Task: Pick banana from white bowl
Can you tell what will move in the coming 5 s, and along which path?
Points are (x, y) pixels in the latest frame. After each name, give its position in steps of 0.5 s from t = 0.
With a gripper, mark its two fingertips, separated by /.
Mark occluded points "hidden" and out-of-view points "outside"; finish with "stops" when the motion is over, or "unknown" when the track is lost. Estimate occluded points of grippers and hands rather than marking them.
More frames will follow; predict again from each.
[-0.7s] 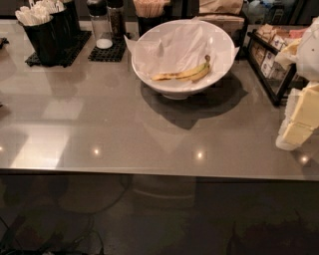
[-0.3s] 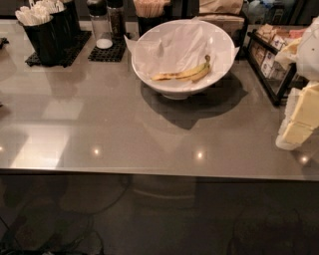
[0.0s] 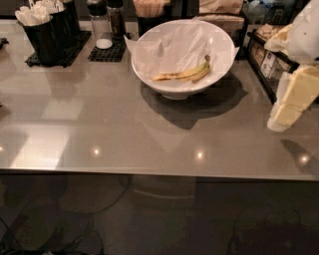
robot gripper with yellow fingers: (275, 127)/(267, 46) (243, 97)/(229, 33) (221, 83)/(206, 25) (210, 79)/(195, 22) (201, 77)/(189, 25) (190, 72)/(180, 28) (182, 68)/(175, 36) (176, 67)/(169, 46) (174, 75)/(168, 56) (173, 82)/(168, 64) (172, 84)/(167, 68)

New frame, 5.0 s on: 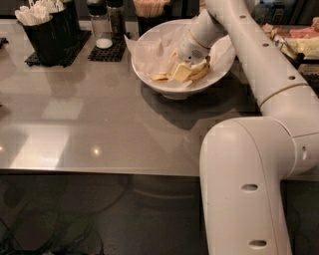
yellow banana: (184, 75) (185, 74) (186, 73) (189, 71) (198, 67) (207, 63) (218, 62) (226, 60) (228, 58) (234, 59) (245, 58)
white bowl: (183, 59) (183, 59) (183, 59) (184, 59) (187, 60) (190, 61) (194, 62) (198, 63) stops
white paper liner: (181, 55) (181, 55) (180, 55) (181, 56) (185, 57) (190, 57) (194, 59) stops
robot gripper with yellow fingers: (172, 84)/(167, 68) (172, 83)/(168, 69) (172, 83)/(169, 70) (174, 80)/(173, 69) (183, 73)/(182, 62) (192, 66)/(190, 55) (201, 64)/(200, 51) (208, 58)/(206, 45) (212, 54)/(211, 41) (220, 52)/(220, 39) (233, 48)/(233, 34)

